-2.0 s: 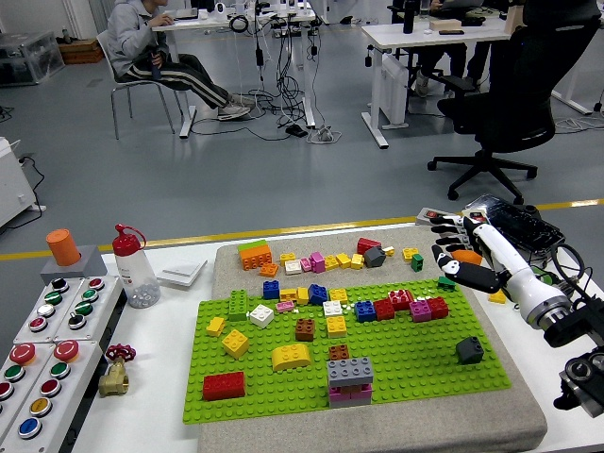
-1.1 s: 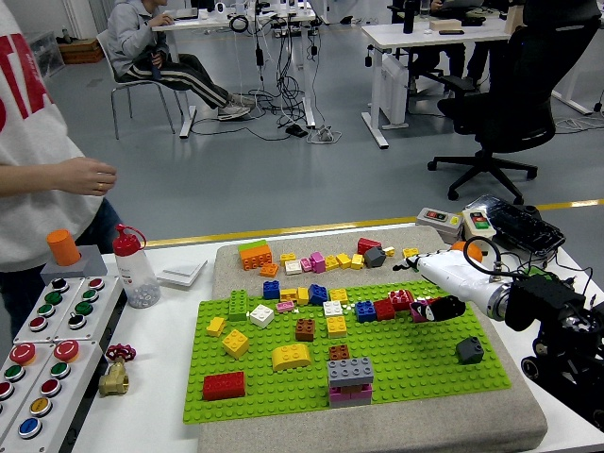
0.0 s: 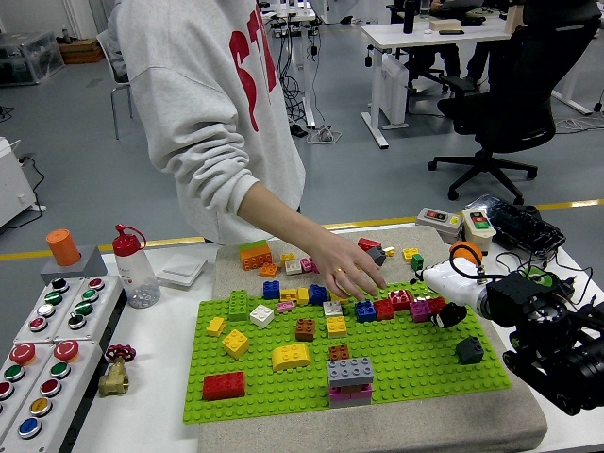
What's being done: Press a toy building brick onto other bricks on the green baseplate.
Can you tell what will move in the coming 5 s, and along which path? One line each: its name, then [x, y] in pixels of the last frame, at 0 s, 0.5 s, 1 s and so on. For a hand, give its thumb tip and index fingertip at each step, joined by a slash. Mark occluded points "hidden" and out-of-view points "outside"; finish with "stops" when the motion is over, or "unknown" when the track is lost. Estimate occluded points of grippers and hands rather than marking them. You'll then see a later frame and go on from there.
magenta square brick: [420, 310] [420, 310] [420, 310] [420, 310] [420, 311] [419, 312] [416, 310] [409, 304] [407, 286] [390, 311] [351, 349]
red brick: [401, 299] [399, 285] stops
white and black robot hand: [428, 317]/[411, 282] [428, 323]/[414, 291] [426, 324]/[413, 295] [425, 324]/[414, 298] [426, 323]/[415, 300] [424, 324]/[413, 302] [419, 319]/[411, 300] [411, 310]/[405, 293] [412, 295]/[403, 276] [396, 320]/[385, 301] [359, 357]/[344, 337]
human hand on the left: [373, 274]/[385, 287] [382, 281]/[396, 292] [380, 281]/[394, 292] [377, 268]/[388, 271] [376, 265]/[387, 269] [383, 286]/[398, 298] [371, 285]/[384, 296] [294, 267]/[281, 285] [204, 310]/[191, 334] [208, 314]/[192, 335] [208, 314]/[194, 334]
human hand on the right: outside outside outside outside outside outside outside [346, 174]/[352, 176] [383, 206]/[394, 216] [386, 242]/[406, 257] [366, 265]/[399, 278]

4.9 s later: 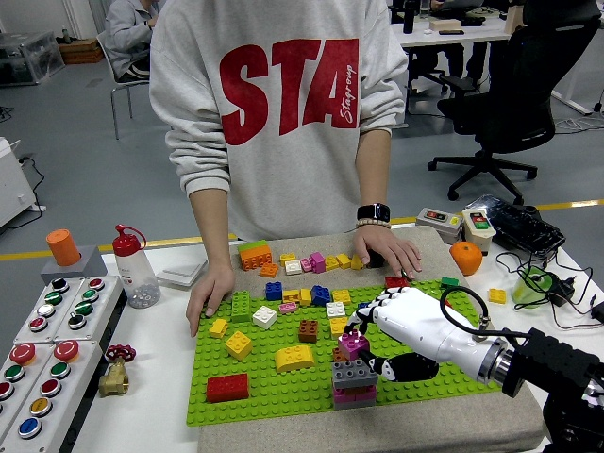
magenta square brick: [354, 345] [342, 364] [349, 360] [356, 362] [359, 360] [359, 364] [358, 365] [377, 373] [421, 376] [432, 377] [419, 365]
white and black robot hand: [361, 353]/[346, 333] [349, 372]/[334, 350] [358, 369]/[343, 346] [363, 372]/[349, 348] [366, 369]/[354, 346] [364, 375]/[351, 350] [363, 377]/[349, 351] [361, 383]/[346, 350] [358, 381]/[343, 345] [359, 367]/[346, 330] [364, 354]/[350, 316]
human hand on the right: [366, 264]/[399, 277] [366, 269]/[399, 282] [366, 270]/[399, 283] [366, 271]/[399, 283] [366, 271]/[399, 283] [366, 270]/[399, 283] [366, 270]/[399, 283] [366, 270]/[399, 283] [363, 269]/[400, 283] [375, 331]/[406, 340] [363, 339]/[396, 351]

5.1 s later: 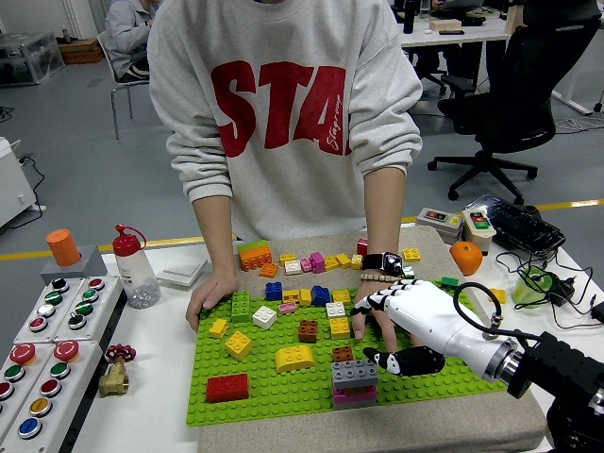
magenta square brick: [415, 361] [410, 362] [410, 362] [410, 362] [407, 360] [408, 357] [406, 354] [402, 340] [389, 316] [366, 337] [358, 350]
red brick: [369, 246] [369, 246] [369, 246] [369, 246] [387, 235] [388, 237] hidden hidden hidden hidden hidden
white and black robot hand: [365, 351]/[351, 313] [393, 342]/[378, 305] [415, 361]/[400, 327] [416, 376]/[401, 343] [412, 373]/[401, 340] [412, 370]/[405, 340] [412, 365]/[407, 340] [407, 350]/[403, 326] [394, 327]/[391, 302] [371, 348]/[366, 322] [364, 361]/[359, 334]
human hand on the right: [359, 337]/[393, 350] [353, 252]/[392, 269] [337, 248]/[389, 257] [352, 247]/[380, 252] [377, 233]/[392, 235] [378, 241]/[405, 248] [392, 264]/[423, 280] stops

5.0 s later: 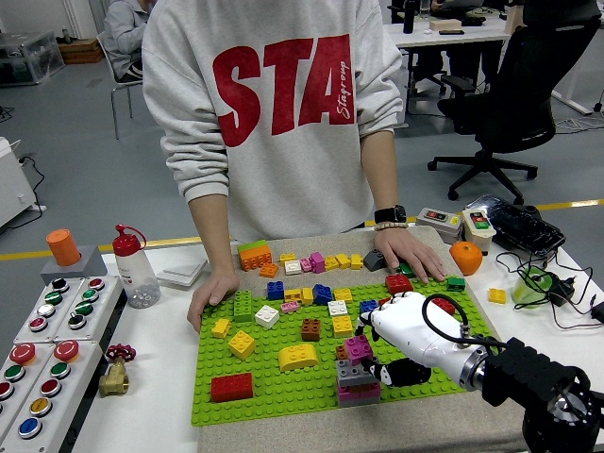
magenta square brick: [358, 350] [360, 356] [361, 360] stops
white and black robot hand: [364, 361]/[359, 334] [366, 366]/[361, 340] [367, 371]/[361, 344] [366, 371]/[361, 344] [363, 372]/[359, 344] [366, 370]/[361, 343] [363, 371]/[360, 344] [363, 374]/[360, 346] [362, 375]/[360, 348] [363, 376]/[360, 348] [365, 374]/[355, 344]

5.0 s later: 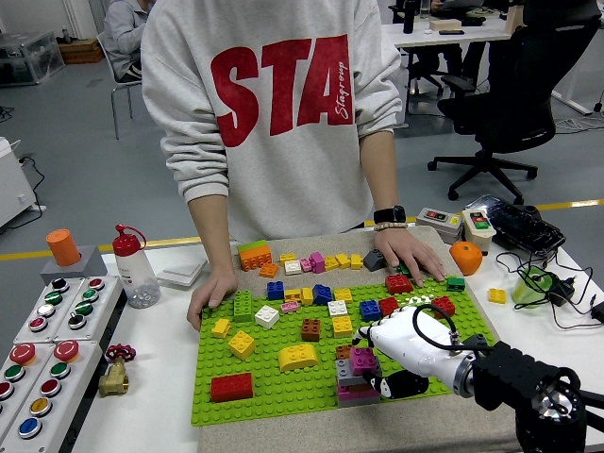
white and black robot hand: [365, 374]/[355, 344] [365, 374]/[354, 344] [362, 381]/[351, 346] [357, 378]/[341, 338] [349, 355]/[332, 306] [352, 347]/[341, 339] [358, 352]/[346, 347] [360, 360]/[350, 356] [361, 366]/[353, 363] [358, 369]/[350, 366] [357, 373]/[349, 368]

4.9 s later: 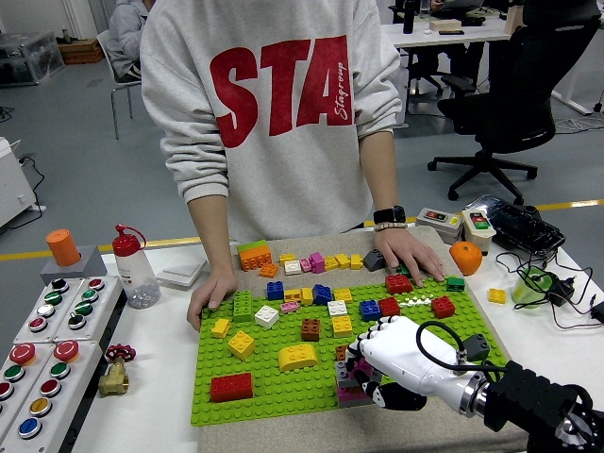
white and black robot hand: [357, 373]/[349, 368] [357, 375]/[349, 369] [356, 376]/[349, 370] [357, 372]/[351, 367] [358, 346]/[351, 343] [367, 296]/[359, 286] [394, 256]/[383, 227] [432, 249]/[427, 226] [472, 231]/[463, 241] [515, 259]/[485, 239] [514, 277]/[476, 252]
human hand on the left: [212, 307]/[200, 329] [211, 307]/[200, 329] [192, 224]/[187, 230] [139, 179]/[137, 190] [55, 163]/[60, 172] outside outside outside outside outside outside
human hand on the right: [394, 266]/[420, 285] [394, 266]/[420, 285] [413, 241]/[431, 267] [295, 211]/[313, 233] [139, 187]/[148, 204] outside outside outside outside outside outside

